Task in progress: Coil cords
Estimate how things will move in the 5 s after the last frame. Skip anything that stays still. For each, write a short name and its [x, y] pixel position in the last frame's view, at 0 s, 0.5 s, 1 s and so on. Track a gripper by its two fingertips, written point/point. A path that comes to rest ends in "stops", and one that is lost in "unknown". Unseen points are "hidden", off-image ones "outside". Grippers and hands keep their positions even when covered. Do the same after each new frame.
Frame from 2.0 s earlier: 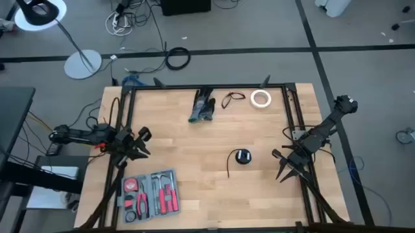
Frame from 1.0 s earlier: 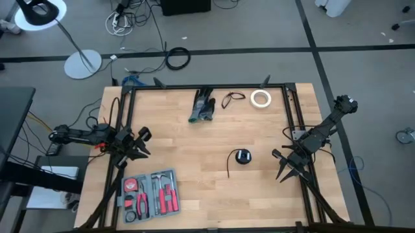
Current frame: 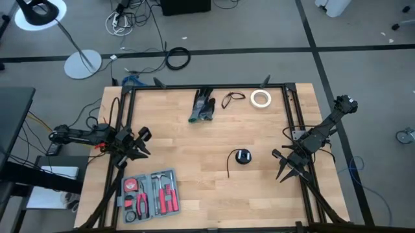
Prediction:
robot's left gripper: [151, 155]/[149, 158] [151, 155]/[149, 158] [147, 149]/[145, 151] [148, 148]/[145, 151] [151, 141]/[149, 143] [160, 135]/[159, 137] [169, 130]/[169, 133] [187, 136]/[187, 138] [202, 146]/[202, 149] [210, 151]/[210, 154] [214, 154]/[214, 156]
robot's right gripper: [280, 182]/[276, 179] [280, 182]/[276, 179] [280, 182]/[276, 179] [277, 180]/[274, 177] [280, 178]/[277, 175] [266, 158]/[264, 155] [255, 146]/[255, 143] [249, 151]/[249, 149] [253, 155]/[254, 154] stops

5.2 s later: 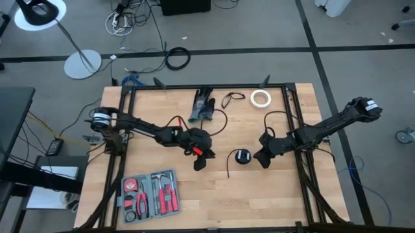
round black spool with cord: [242, 157] [242, 157] [238, 156] [235, 155] stops
robot's left gripper: [215, 155]/[215, 158] [217, 157]/[217, 160] [217, 158]/[217, 160] [217, 158]/[217, 160] [221, 151]/[221, 153] [221, 146]/[220, 151] [225, 143]/[224, 148] [227, 147]/[226, 152] [230, 148]/[228, 153] [230, 151]/[230, 152] [229, 149]/[229, 149]
robot's right gripper: [254, 157]/[255, 155] [251, 158]/[252, 157] [246, 158]/[247, 156] [240, 157]/[241, 155] [240, 157]/[241, 156] [239, 156]/[240, 154] stops

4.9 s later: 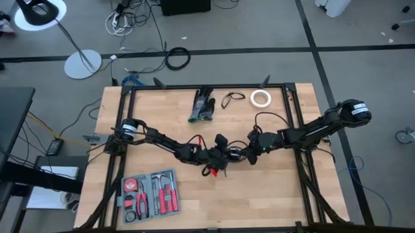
round black spool with cord: [233, 155] [235, 142] [235, 137] [239, 131] [240, 137] [236, 139] [222, 133] [217, 131] [220, 136] stops
robot's left gripper: [229, 150]/[229, 150] [230, 138]/[230, 138] [231, 133]/[231, 133] [235, 128]/[235, 128] [234, 134]/[234, 134] [232, 139]/[232, 139] [211, 128]/[211, 128] [214, 136]/[214, 136] stops
robot's right gripper: [239, 155]/[240, 153] [244, 151]/[244, 149] [247, 149]/[247, 147] [246, 141]/[246, 139] [246, 141]/[247, 138] [247, 146]/[247, 141] [241, 142]/[241, 138] [228, 146]/[228, 142] [224, 144]/[224, 140] [223, 142]/[223, 142] [221, 141]/[221, 141]

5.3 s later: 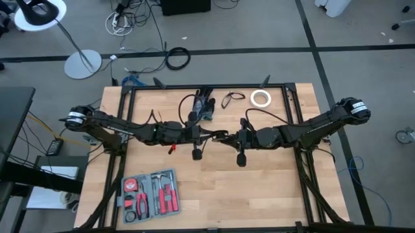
round black spool with cord: [219, 137] [227, 137] [228, 144] [226, 151] [224, 150] [221, 149] stops
robot's left gripper: [215, 132]/[215, 134] [209, 133]/[209, 138] [210, 137]/[211, 142] [214, 141]/[214, 146] [214, 139]/[215, 145] [215, 139]/[215, 145] [213, 141]/[213, 146] [211, 141]/[212, 146] [213, 139]/[214, 145] [215, 137]/[216, 143] [215, 137]/[216, 142]
robot's right gripper: [222, 142]/[222, 141] [228, 140]/[228, 140] [232, 151]/[232, 151] [228, 153]/[228, 153] [226, 153]/[226, 153] [222, 154]/[222, 154] [223, 153]/[223, 153] [222, 150]/[222, 150] [223, 152]/[223, 152] stops

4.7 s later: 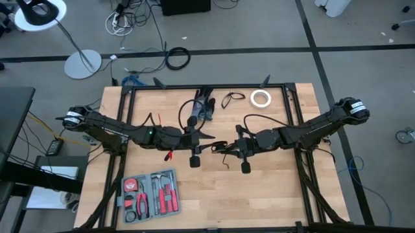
round black spool with cord: [220, 148] [220, 147] [220, 146] [213, 146] [214, 145] [214, 142] [215, 140] [218, 134] [214, 136] [209, 131] [215, 139]
robot's left gripper: [215, 137]/[216, 143] [216, 137]/[217, 141] [218, 139]/[218, 139] [211, 141]/[211, 141] [212, 140]/[212, 140] [212, 138]/[212, 138] [214, 135]/[214, 135] [215, 134]/[215, 134] [208, 131]/[208, 131] [204, 126]/[204, 126] [204, 123]/[204, 123]
robot's right gripper: [221, 154]/[221, 154] [221, 154]/[221, 154] [222, 155]/[222, 152] [234, 155]/[234, 149] [228, 153]/[228, 146] [224, 149]/[224, 148] [220, 149]/[220, 148] [223, 145]/[223, 145] [239, 131]/[239, 131] [240, 140]/[241, 137] [242, 147]/[245, 139]

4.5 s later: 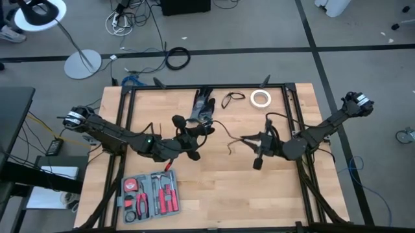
round black spool with cord: [209, 131] [215, 139] [219, 145] [218, 141] [217, 138] [216, 134] [216, 133] [216, 133] [215, 133] [215, 132] [212, 128]
robot's left gripper: [204, 126]/[204, 126] [204, 123]/[204, 123] [215, 142]/[215, 142] [215, 141]/[215, 141] [211, 131]/[211, 131] stops
robot's right gripper: [240, 140]/[241, 137] [242, 147]/[245, 139] [234, 138]/[236, 130] [226, 138]/[227, 130] [228, 140]/[230, 133] [227, 143]/[228, 136] [227, 147]/[228, 140] [226, 149]/[227, 141] [222, 146]/[222, 139] [221, 145]/[221, 144] [216, 142]/[216, 142]

